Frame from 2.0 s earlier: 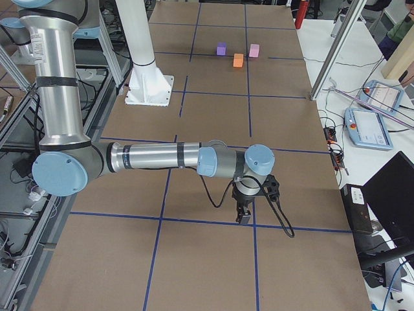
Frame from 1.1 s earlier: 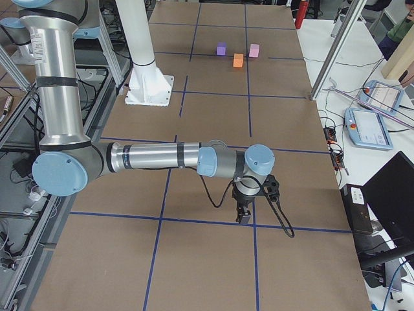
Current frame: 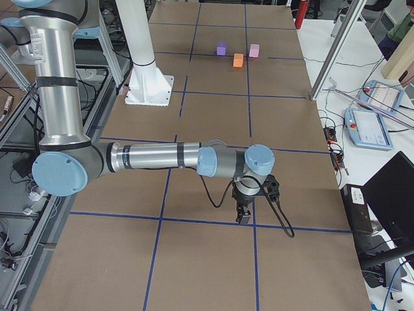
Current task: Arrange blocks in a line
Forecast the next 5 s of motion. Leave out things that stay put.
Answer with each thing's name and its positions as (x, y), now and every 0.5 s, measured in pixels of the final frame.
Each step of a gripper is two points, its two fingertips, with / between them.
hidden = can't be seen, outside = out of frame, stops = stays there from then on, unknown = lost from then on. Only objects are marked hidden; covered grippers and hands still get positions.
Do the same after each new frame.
robot's left gripper: outside outside/(229, 5) (236, 14)/(235, 19) (236, 33)/(234, 38) (236, 44)/(234, 50) (236, 51)/(236, 57) (234, 53)/(236, 59) (235, 54)/(236, 61) (234, 56)/(235, 63) stops

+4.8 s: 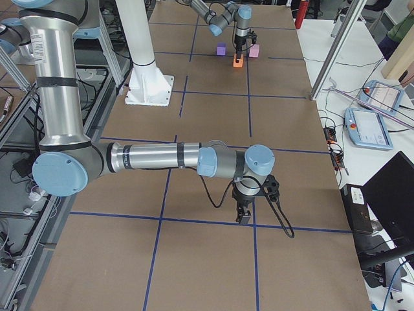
orange block: (238, 60) (242, 54) (246, 47) (244, 36) (242, 39) (239, 44) (238, 47) stops
robot's left gripper: (234, 58)/(234, 65) (234, 60)/(234, 64) (242, 41)/(242, 45) (239, 33)/(239, 37) (237, 40)/(237, 43) (234, 45)/(234, 49) (233, 47)/(233, 51) stops

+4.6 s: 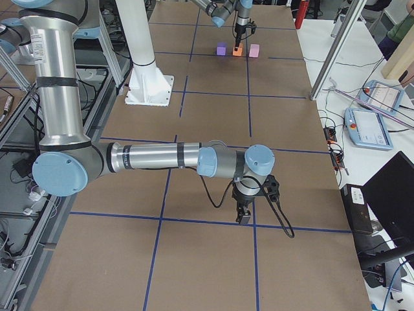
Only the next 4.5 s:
robot's left gripper: (233, 48)/(232, 53) (233, 48)/(233, 53) (234, 46)/(233, 52) (236, 41)/(236, 46) (239, 25)/(240, 30) (240, 9)/(239, 15) (238, 1)/(235, 6) outside/(232, 5) outside outside

